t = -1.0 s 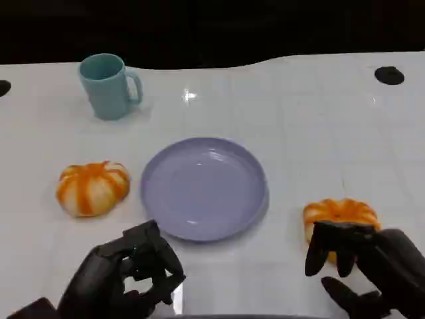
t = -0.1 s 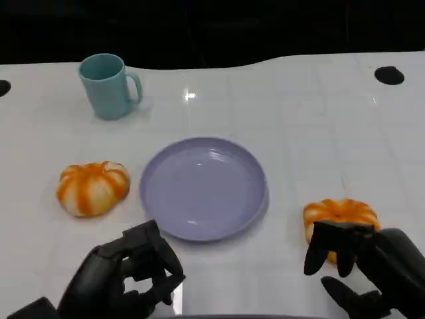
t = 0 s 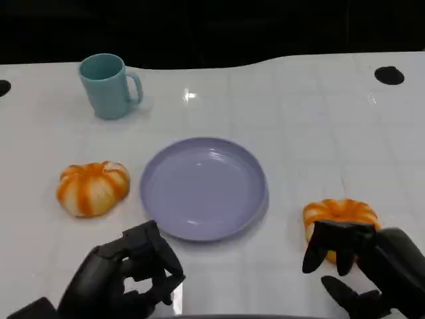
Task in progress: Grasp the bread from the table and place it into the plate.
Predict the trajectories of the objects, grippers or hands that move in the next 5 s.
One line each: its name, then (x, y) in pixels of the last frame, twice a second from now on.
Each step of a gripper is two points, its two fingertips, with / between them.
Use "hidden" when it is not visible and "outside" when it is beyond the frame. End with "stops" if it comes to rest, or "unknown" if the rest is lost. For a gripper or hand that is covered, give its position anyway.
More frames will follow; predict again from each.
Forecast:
orange striped bread roll: (341, 230) (341, 230) (341, 230) (341, 230) (333, 225) (314, 210) (287, 188) (258, 172) (225, 178) (205, 196) (199, 207)
left gripper: (185, 277)/(181, 274) (185, 278)/(181, 274) (185, 276)/(181, 274) (185, 277)/(182, 274) (186, 277)/(183, 275) (188, 278)/(184, 276) (189, 278)/(186, 276) (191, 279)/(188, 277) (194, 279)/(191, 276) stops
right gripper: (322, 278)/(305, 272) (331, 266)/(298, 222) (347, 273)/(315, 187) (344, 278)/(307, 200) (334, 257)/(307, 206) (314, 238)/(293, 198) (287, 220)/(268, 181) (259, 204)/(241, 167) (230, 202)/(204, 164) (215, 205)/(189, 158) (232, 221)/(209, 163)

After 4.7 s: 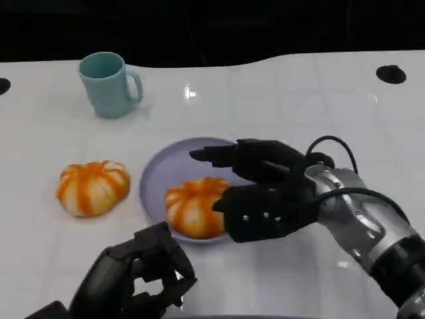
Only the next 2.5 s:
left gripper: (197, 280)/(193, 277) (196, 279)/(192, 276) (195, 278)/(191, 275) (192, 278)/(189, 276) (188, 278)/(185, 276) (186, 279)/(183, 276)
right gripper: (212, 207)/(189, 154) (245, 230)/(222, 169) (278, 253)/(255, 185) (310, 262)/(293, 254) (324, 280)/(310, 281) (325, 284)/(312, 284)

